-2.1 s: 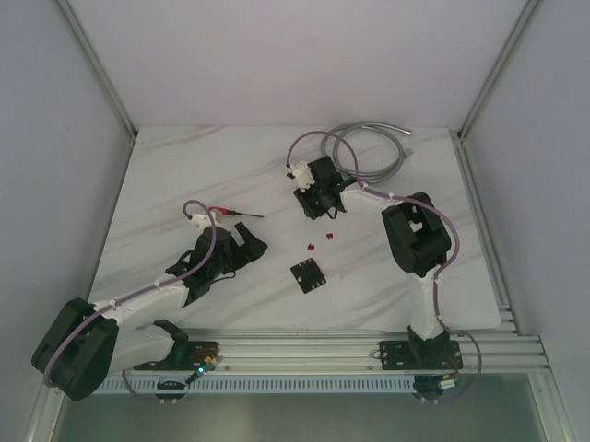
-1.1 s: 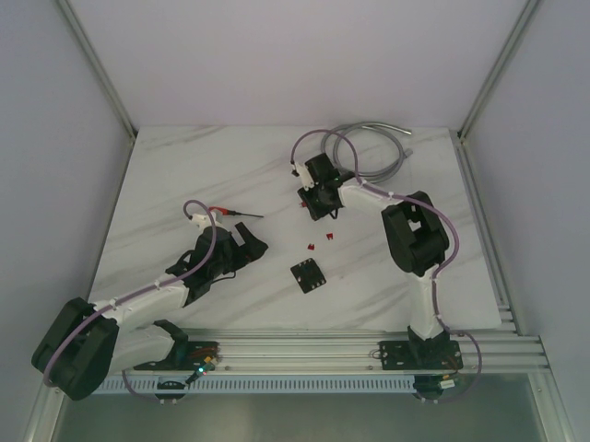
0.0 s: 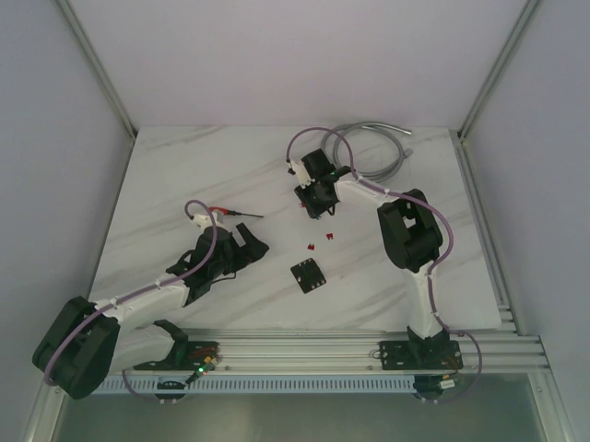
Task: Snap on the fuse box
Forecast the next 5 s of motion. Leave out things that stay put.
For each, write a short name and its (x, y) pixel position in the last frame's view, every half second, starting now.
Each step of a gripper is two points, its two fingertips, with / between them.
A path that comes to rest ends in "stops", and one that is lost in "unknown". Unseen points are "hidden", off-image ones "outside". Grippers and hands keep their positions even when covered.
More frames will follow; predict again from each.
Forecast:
small blue fuse: (317, 217) (317, 217) (319, 223) (309, 225) (297, 226) (289, 226) (288, 228) hidden (295, 233) (299, 240) (303, 249)
robot's left gripper: (244, 257)/(266, 246) (245, 258)/(267, 247) (247, 258)/(268, 247) (263, 245)/(280, 237) (278, 232)/(288, 230) (283, 231)/(291, 230) (286, 228)/(290, 227) (289, 227)/(289, 227) (292, 233)/(292, 233) (301, 246)/(301, 246) (305, 251)/(305, 251)
robot's right gripper: (311, 216)/(318, 212) (312, 217)/(318, 213) (314, 220)/(319, 217) (303, 219)/(309, 218) (291, 223)/(296, 223) (288, 219)/(294, 219) (286, 223)/(292, 224) (286, 223)/(294, 224) (303, 220)/(311, 213) (304, 242)/(307, 231) (304, 247)/(305, 242)

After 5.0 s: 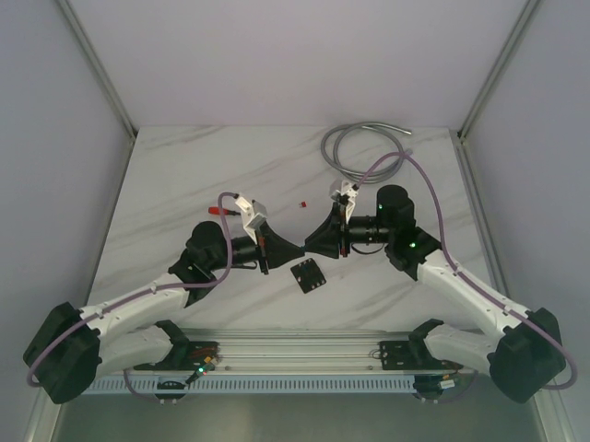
robot's left gripper: (305, 251)/(305, 251) (306, 251)/(306, 251) (283, 245)/(292, 249) (259, 249)/(280, 247) (254, 255)/(277, 248) (254, 259)/(277, 251) stops
robot's right gripper: (304, 247)/(305, 241) (305, 247)/(305, 246) (310, 248)/(310, 248) (314, 261)/(314, 261) (310, 261)/(310, 261) (309, 261)/(309, 261) (308, 260)/(308, 260) stops

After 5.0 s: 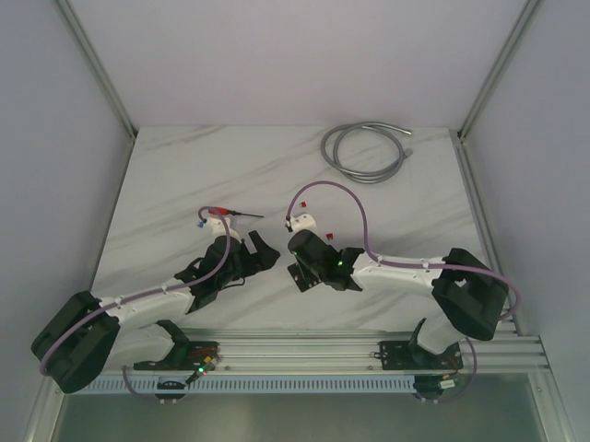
robot's left gripper: (255, 260)/(278, 253) (255, 260)/(278, 253) (255, 260)/(278, 253) (256, 260)/(279, 252) (256, 260)/(279, 252) (256, 260)/(279, 252) (256, 260)/(279, 252) (257, 261)/(279, 253) (277, 271)/(289, 268) (294, 277)/(298, 276) (294, 278)/(298, 276)

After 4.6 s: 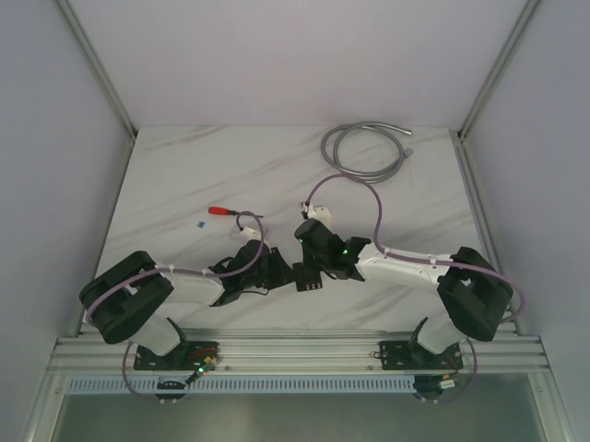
robot's left gripper: (295, 278)/(299, 276) (294, 278)/(298, 277) (294, 279)/(298, 278) (295, 279)/(298, 278) (295, 279)/(298, 278) (294, 279)/(298, 278) (294, 278)/(297, 277) (291, 278)/(295, 276) (287, 271)/(294, 269) (242, 250)/(256, 243) (193, 225)/(204, 216)
robot's right gripper: (305, 261)/(310, 260) (307, 264)/(310, 263) (309, 266)/(312, 265) (309, 264)/(314, 263) (309, 264)/(311, 263) (306, 261)/(306, 261) (306, 262)/(306, 262) (302, 259)/(303, 259) (301, 260)/(304, 258) (306, 248)/(324, 242) (324, 247)/(354, 240)

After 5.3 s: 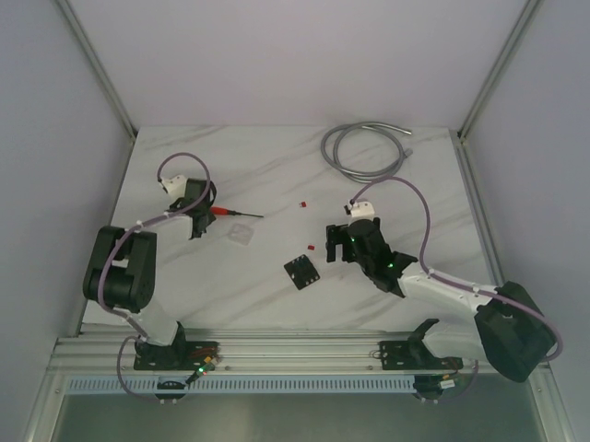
robot's left gripper: (193, 224)/(204, 217) (195, 224)/(203, 218) (204, 232)/(210, 229) (234, 252)/(239, 250) (264, 270)/(270, 269) (258, 273)/(270, 271) (262, 272)/(273, 271) (266, 272)/(275, 272) (268, 272)/(274, 271) (274, 262)/(278, 260) (261, 246)/(268, 242)
robot's right gripper: (328, 244)/(357, 238) (330, 242)/(359, 236) (332, 244)/(361, 238) (333, 246)/(362, 241) (333, 246)/(362, 241) (333, 246)/(362, 240) (333, 246)/(362, 240) (333, 246)/(362, 241) (331, 247)/(361, 241) (317, 248)/(344, 240) (303, 254)/(328, 243)

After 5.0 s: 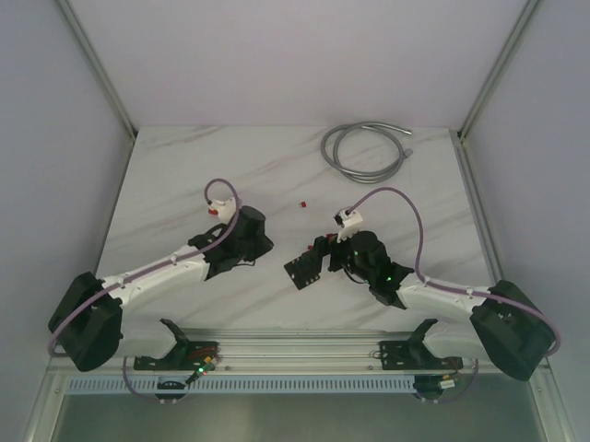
small blue fuse: hidden hidden hidden (215, 234) (235, 247) (258, 262) (268, 268) hidden hidden (266, 266) (267, 265)
robot's left gripper: (264, 246)/(271, 242) (202, 241)/(214, 233) (201, 235)/(209, 231) (206, 233)/(212, 230) (228, 246)/(233, 245) (260, 267)/(264, 266) (254, 266)/(263, 262) (220, 265)/(237, 254) (219, 266)/(239, 251) (226, 265)/(244, 250) (232, 264)/(250, 251)
robot's right gripper: (303, 254)/(328, 243) (306, 251)/(332, 241) (308, 252)/(334, 242) (309, 254)/(335, 244) (309, 255)/(335, 245) (308, 258)/(333, 247) (282, 265)/(300, 246) (269, 274)/(278, 254) (267, 271)/(271, 258) (268, 266)/(269, 263) (273, 268)/(277, 262)

